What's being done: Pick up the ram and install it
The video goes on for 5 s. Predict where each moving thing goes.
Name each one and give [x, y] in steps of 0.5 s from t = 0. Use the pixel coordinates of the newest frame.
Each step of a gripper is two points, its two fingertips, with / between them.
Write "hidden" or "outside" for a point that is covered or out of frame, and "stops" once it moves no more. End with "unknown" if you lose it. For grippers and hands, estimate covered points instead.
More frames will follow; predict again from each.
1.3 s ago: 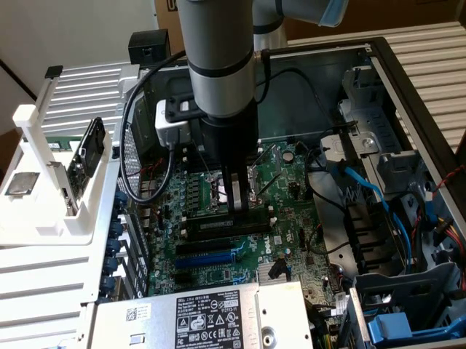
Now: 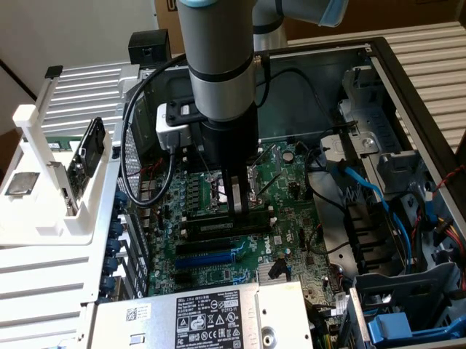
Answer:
black robot gripper: [240, 222]/[239, 218] [239, 224]/[238, 215] [239, 225]/[237, 211] [238, 225]/[236, 208] [236, 217]/[235, 207] stops

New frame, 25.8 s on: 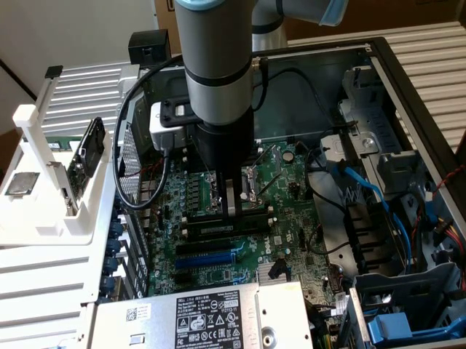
black robot gripper: [234, 222]/[233, 218] [233, 223]/[233, 218] [233, 223]/[232, 218] [233, 223]/[232, 219] [232, 223]/[232, 219] [232, 218]/[231, 213] [231, 212]/[230, 208] [230, 207]/[230, 202] [230, 204]/[229, 199] stops

